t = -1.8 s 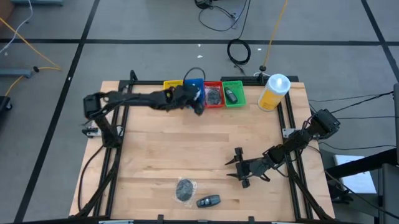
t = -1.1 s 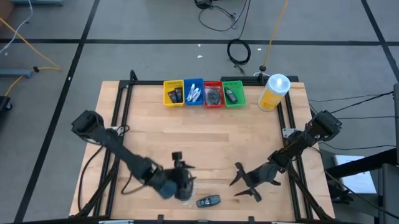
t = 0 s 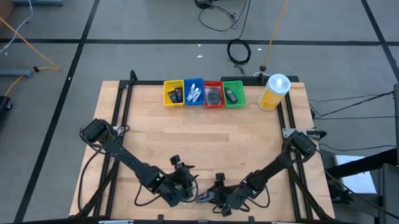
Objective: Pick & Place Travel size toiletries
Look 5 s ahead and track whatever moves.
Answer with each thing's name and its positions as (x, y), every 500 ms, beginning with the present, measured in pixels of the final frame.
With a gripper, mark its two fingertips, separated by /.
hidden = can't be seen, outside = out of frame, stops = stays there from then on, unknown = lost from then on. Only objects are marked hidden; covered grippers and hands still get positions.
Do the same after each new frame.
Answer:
dark gray roll-on deodorant bottle: (207, 197) (226, 140) (232, 93) stops
robot's left gripper: (196, 166)/(199, 174) (184, 148)/(188, 155) (184, 135)/(190, 140) (184, 135)/(190, 141) (180, 143)/(185, 150) (177, 169)/(180, 177) (191, 175)/(190, 183) (183, 178)/(181, 185) (185, 179)/(185, 180) (193, 174)/(193, 175) (187, 174)/(188, 182)
robot's right gripper: (208, 202)/(207, 192) (225, 146)/(230, 138) (238, 96)/(245, 92) (234, 95)/(242, 91) (225, 106)/(232, 99) (227, 163)/(228, 153) (224, 176)/(225, 166) (224, 181)/(224, 170) (223, 183)/(222, 172) (220, 183)/(219, 172) (220, 182)/(219, 171)

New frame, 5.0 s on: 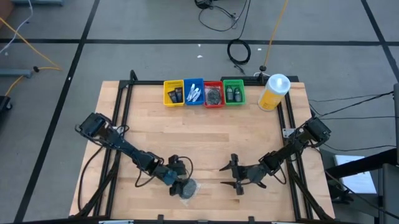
round dark pad in clear wrapper: (188, 189) (190, 187) (199, 181) (200, 181) (202, 180) (204, 178) (208, 174) (210, 174) (209, 174) (211, 153) (213, 118)
robot's left gripper: (187, 174)/(188, 182) (192, 179)/(192, 180) (204, 171)/(204, 171) (196, 171)/(197, 177) (188, 178)/(188, 181) (198, 174)/(198, 175) (205, 173)/(205, 173) (204, 178)/(204, 178) (204, 176)/(204, 177) (191, 155)/(192, 162) (188, 147)/(191, 153)
robot's right gripper: (220, 182)/(219, 171) (220, 182)/(219, 171) (218, 180)/(218, 169) (218, 178)/(218, 167) (218, 178)/(218, 167) (222, 184)/(220, 173) (217, 173)/(218, 162) (219, 177)/(218, 166) (213, 175)/(213, 171) (223, 150)/(223, 149) (225, 109)/(226, 108)

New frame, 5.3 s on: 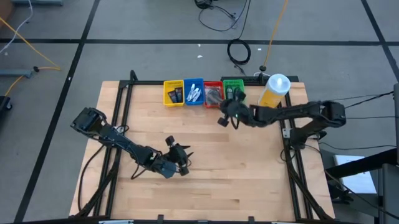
robot's right gripper: (221, 102)/(222, 101) (221, 95)/(222, 94) (217, 94)/(218, 93) (212, 98)/(218, 92) (215, 95)/(220, 91) (206, 95)/(209, 91) (212, 88)/(215, 86) (205, 94)/(207, 91) (211, 89)/(214, 87) (208, 89)/(211, 87) (211, 83)/(215, 81)

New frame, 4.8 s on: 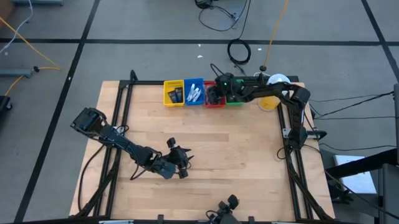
robot's left gripper: (192, 150)/(194, 155) (191, 154)/(193, 159) (195, 153)/(197, 158) (191, 127)/(192, 133) (166, 112)/(168, 116) (150, 110)/(152, 113) (154, 113)/(154, 113) (154, 114)/(155, 115) (157, 124)/(157, 125) stops
robot's right gripper: (209, 89)/(212, 87) (214, 99)/(217, 95) (243, 137)/(243, 136) (250, 144)/(250, 144) (248, 132)/(248, 132) stops

